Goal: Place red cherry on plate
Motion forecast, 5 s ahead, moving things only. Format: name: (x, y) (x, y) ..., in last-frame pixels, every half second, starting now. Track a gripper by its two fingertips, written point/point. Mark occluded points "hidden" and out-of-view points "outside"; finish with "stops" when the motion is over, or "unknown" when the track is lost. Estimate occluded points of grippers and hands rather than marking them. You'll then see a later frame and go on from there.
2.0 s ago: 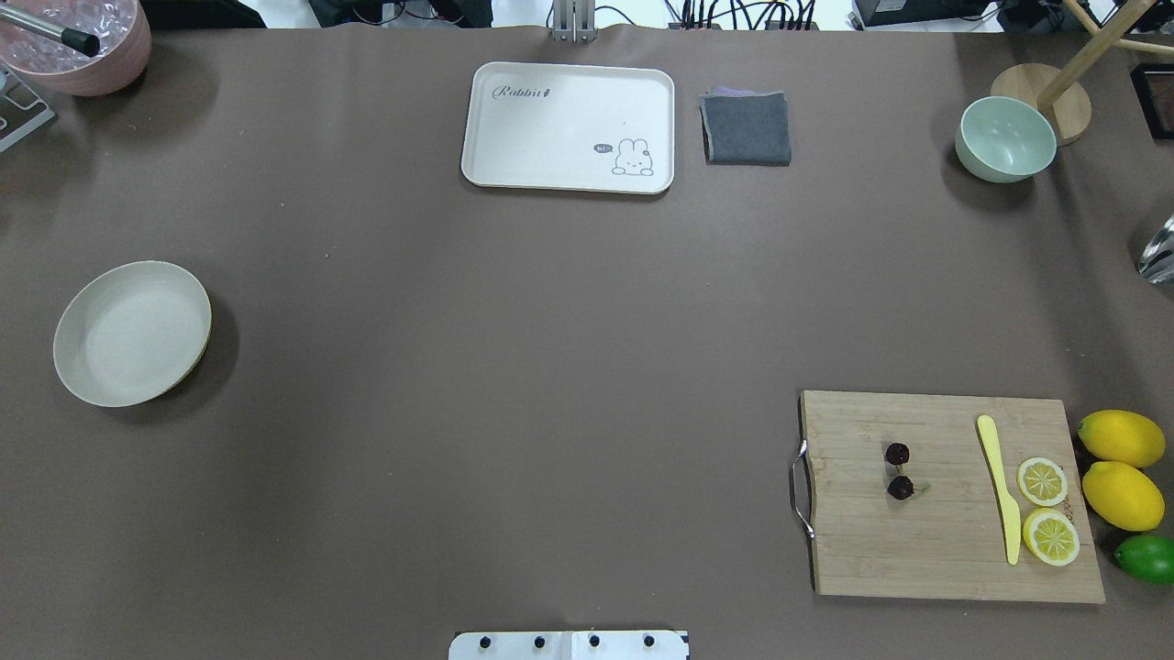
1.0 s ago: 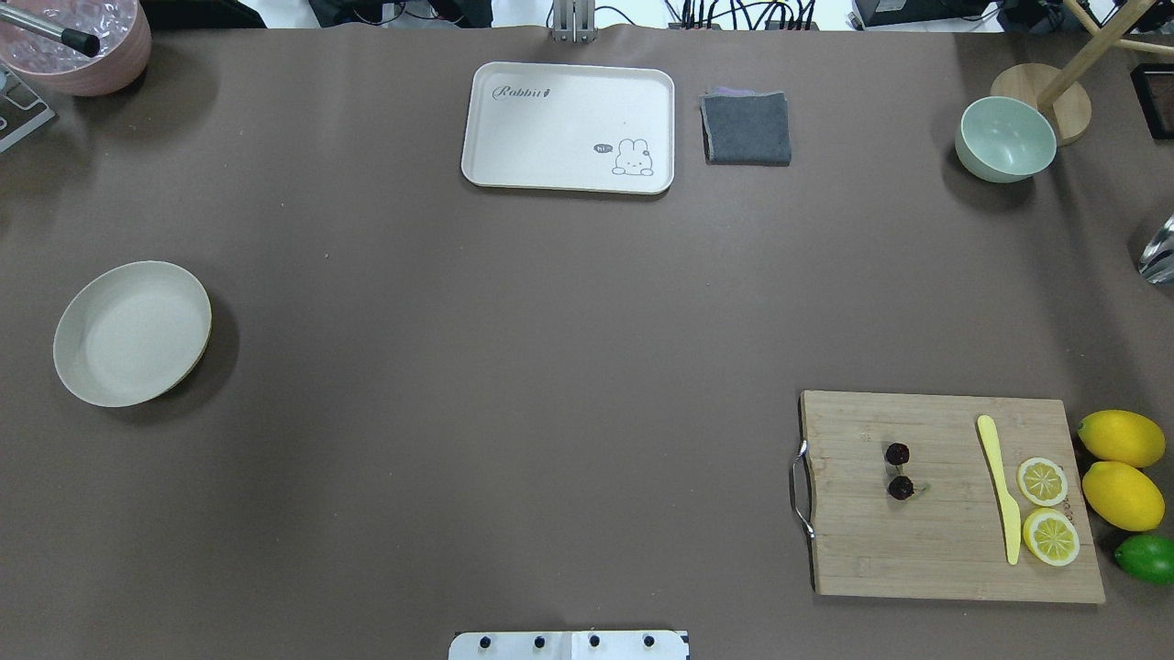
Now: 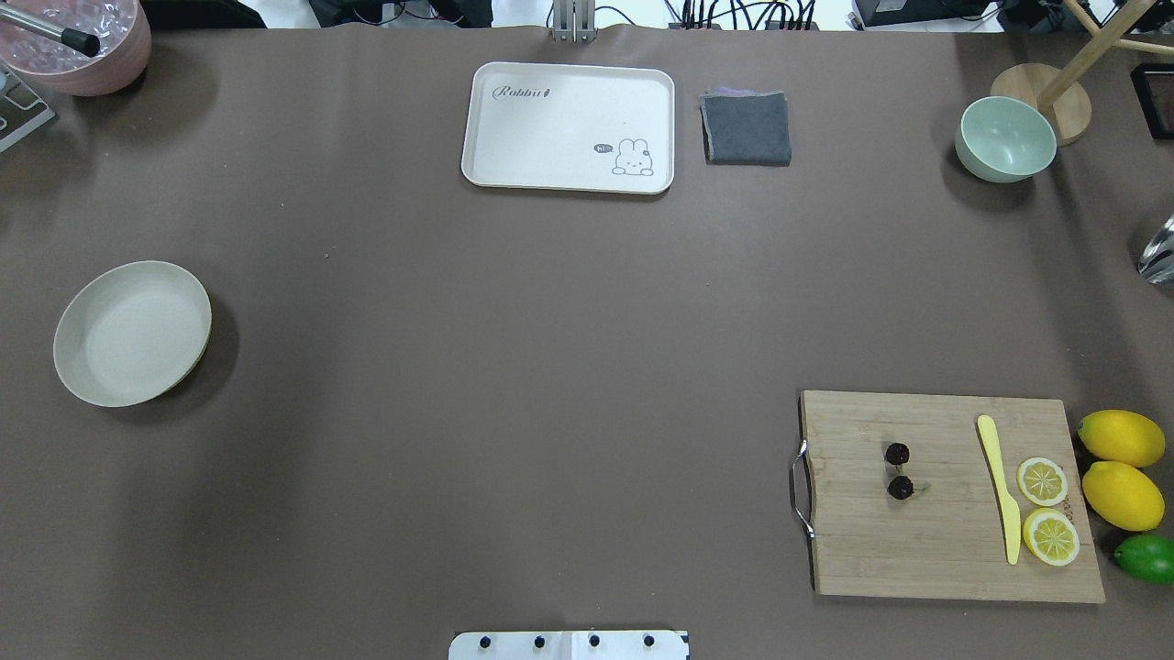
robot's left gripper: outside outside outside outside/(28, 275) (53, 300)/(104, 293) (60, 316)/(107, 310) (32, 354)/(75, 350) (22, 367)/(62, 365) (40, 363)/(65, 362) (54, 360)/(60, 360) (58, 353)/(60, 353)

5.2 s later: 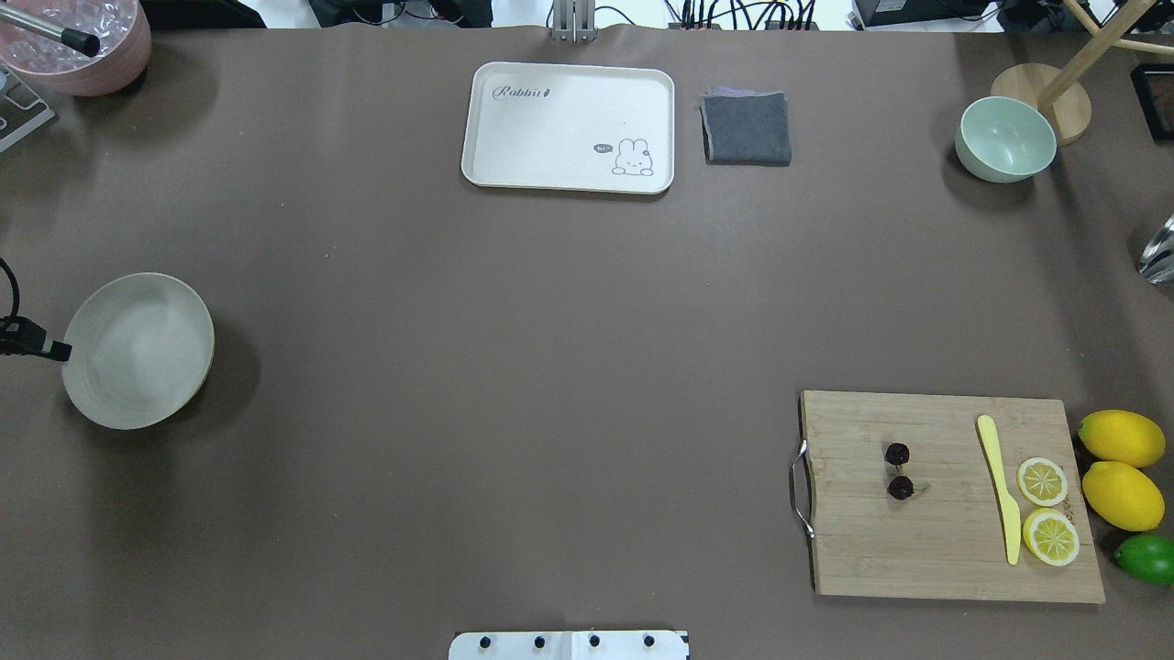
round cream plate: (138, 350) (190, 301) (277, 264) (384, 267) (482, 306) (538, 358) (551, 379) stops
robot's left gripper: (65, 352)/(66, 352) (107, 320)/(108, 320) (189, 279)/(191, 279) (313, 284)/(315, 283) (401, 314)/(403, 314) (461, 371)/(464, 370) (472, 391)/(474, 391) (463, 383)/(473, 382) (444, 346)/(500, 337) (446, 322)/(513, 298) (463, 321)/(528, 289)

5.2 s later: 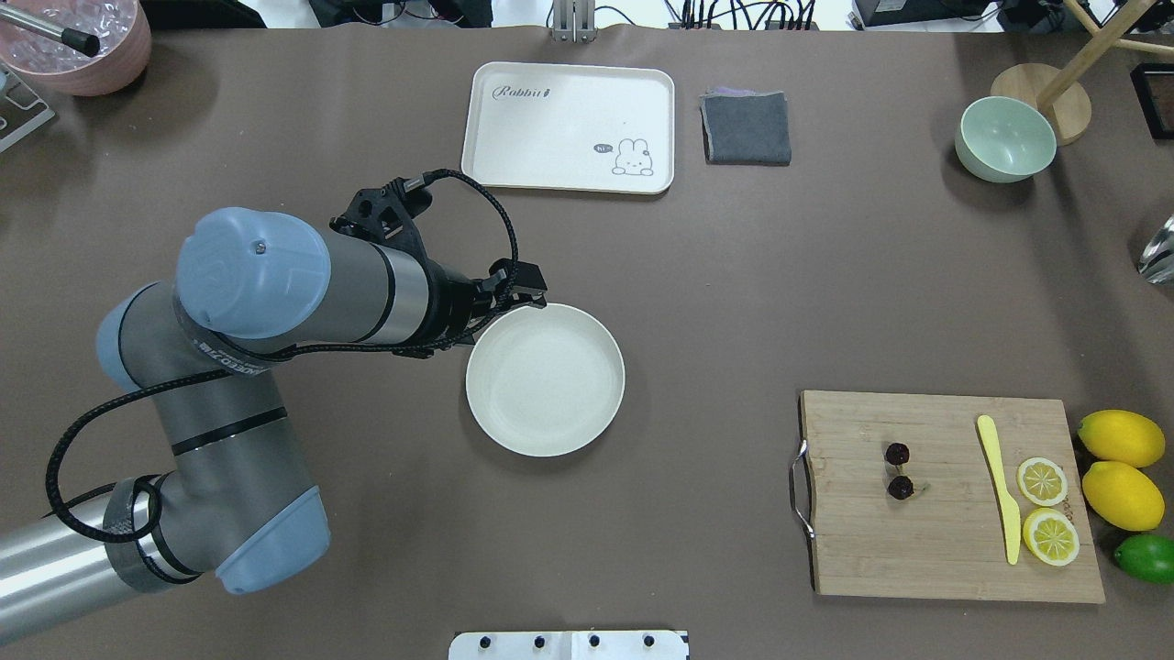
robot's left gripper: (472, 333)/(537, 299) (495, 355)/(552, 305) (502, 347)/(534, 319) (275, 273)/(335, 239) (133, 247)/(193, 221) (19, 223)/(72, 208) outside/(25, 192) outside/(20, 180) outside/(19, 178) outside/(20, 175) outside/(31, 164)
robot's right gripper: outside outside outside outside outside outside outside outside (1014, 342)/(1104, 332) (907, 440)/(987, 430) (880, 469)/(952, 462)

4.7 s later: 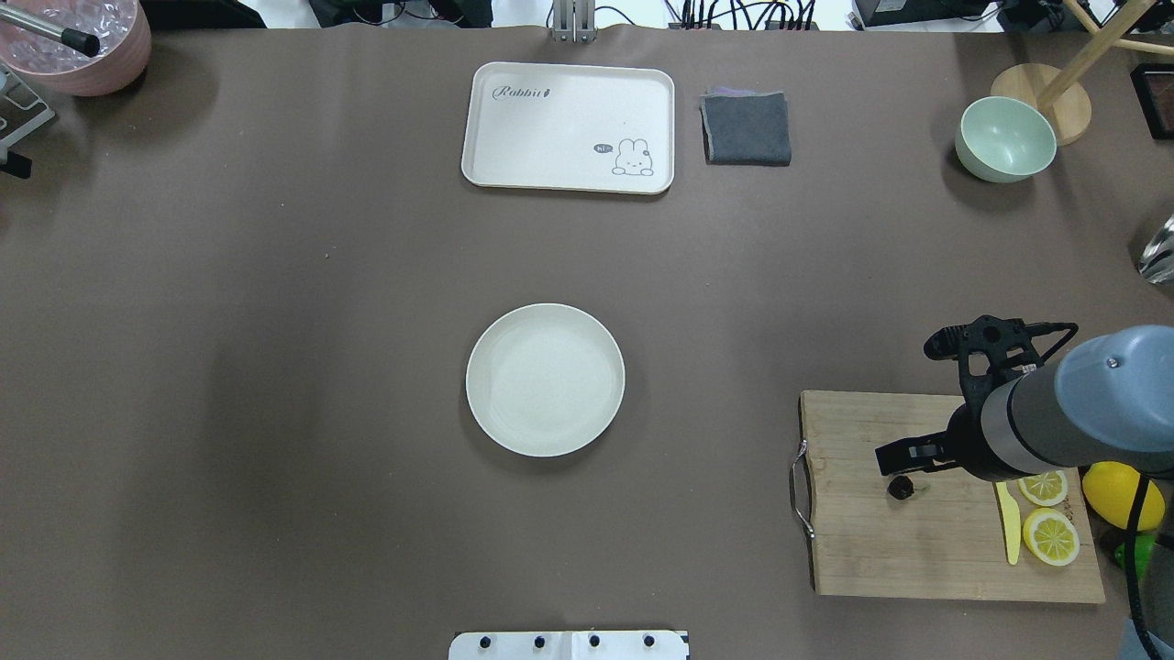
pair of dark red cherries: (899, 471) (899, 471) (899, 472) (899, 473) (899, 467) (915, 430) (942, 363) (834, 315) hidden hidden hidden
robot's right gripper: (889, 462)/(966, 452) (877, 475)/(947, 468) (874, 483)/(940, 476) (888, 484)/(911, 482) (886, 480)/(902, 479) (913, 450)/(930, 451) (933, 375)/(951, 377) (821, 314)/(841, 316) (629, 354)/(648, 355) (543, 380)/(559, 380) (527, 370)/(542, 370)

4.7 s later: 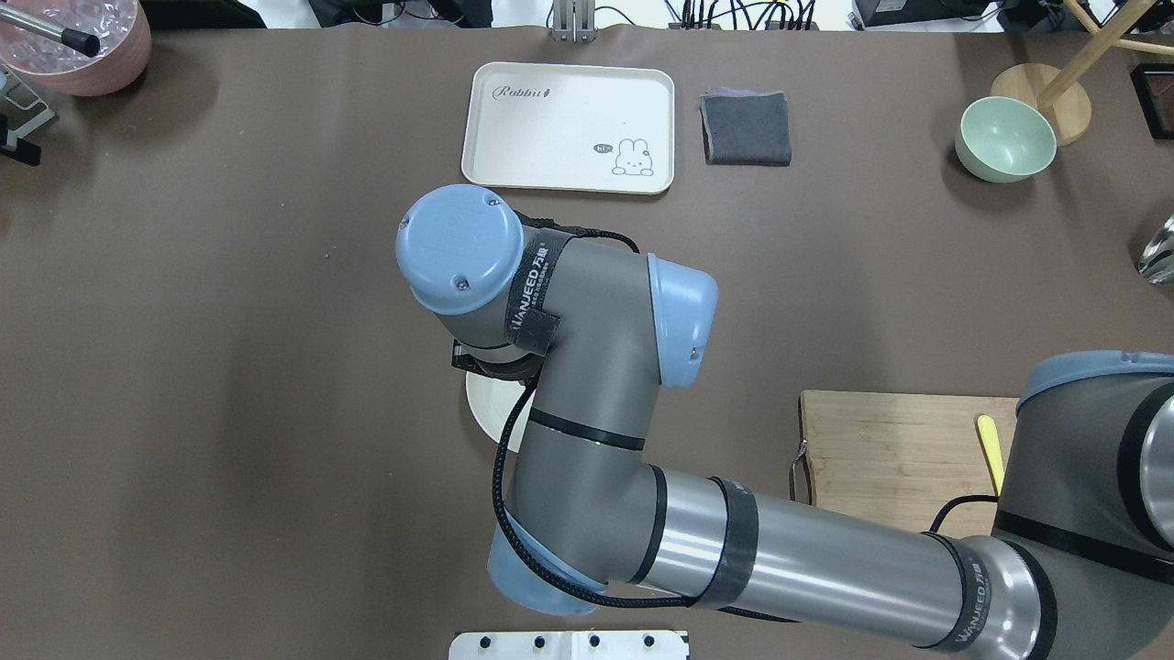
robot's left gripper: outside/(35, 157) outside/(36, 155) outside/(38, 153) outside/(38, 152) outside/(46, 157) outside/(53, 195) outside/(31, 217) outside/(32, 225) (3, 231)/(53, 224) (19, 237)/(76, 226) (3, 237)/(65, 225)
robot's right gripper: (528, 376)/(544, 377) (538, 370)/(552, 370) (548, 385)/(565, 385) (519, 387)/(580, 386) (594, 318)/(676, 317) (894, 229)/(983, 217) (1163, 204)/outside outside outside outside outside

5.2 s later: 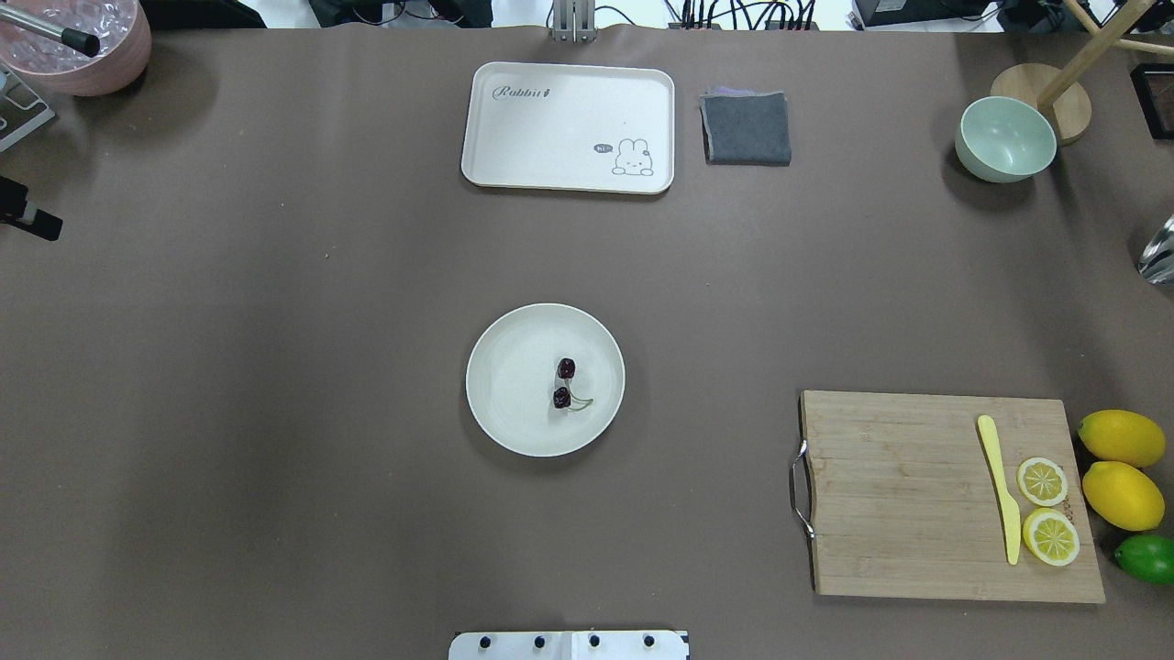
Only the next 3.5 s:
robot's left gripper: outside/(54, 230) outside/(6, 228) outside/(14, 216) outside outside outside outside outside

